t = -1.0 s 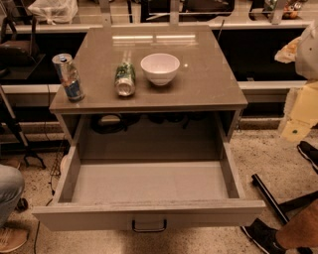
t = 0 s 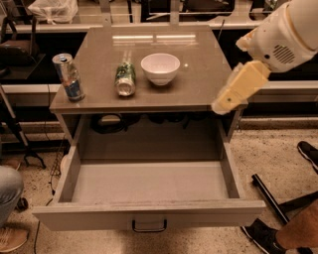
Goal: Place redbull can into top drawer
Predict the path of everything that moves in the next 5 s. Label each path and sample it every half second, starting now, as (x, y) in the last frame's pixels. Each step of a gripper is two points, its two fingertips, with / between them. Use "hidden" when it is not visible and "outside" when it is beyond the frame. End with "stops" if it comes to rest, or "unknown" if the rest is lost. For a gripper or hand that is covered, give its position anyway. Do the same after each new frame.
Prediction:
robot gripper: (217, 110)/(215, 105) (185, 94)/(182, 88) (178, 90)/(176, 85) (161, 86)/(159, 81) (127, 78)/(125, 73) (108, 80)/(106, 74) (92, 77)/(90, 72) (67, 83)/(67, 77) (42, 89)/(44, 81) (48, 86)/(51, 79) (58, 79)/(63, 72)

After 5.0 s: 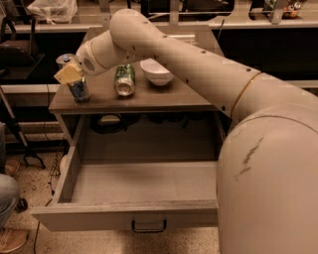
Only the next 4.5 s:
blue and silver Red Bull can: (74, 78) (87, 76) (105, 73) (116, 91) (131, 118) (141, 149) (144, 168) (146, 173) (152, 172) (143, 174)
robot gripper: (58, 79)/(63, 72) (72, 74)/(78, 68) (91, 70)/(96, 64) (101, 88)/(106, 81) (116, 113)/(120, 106) (126, 144)/(130, 137) (130, 163)/(133, 156) (133, 167)/(137, 160) (136, 166)/(142, 160) (129, 166)/(134, 157)

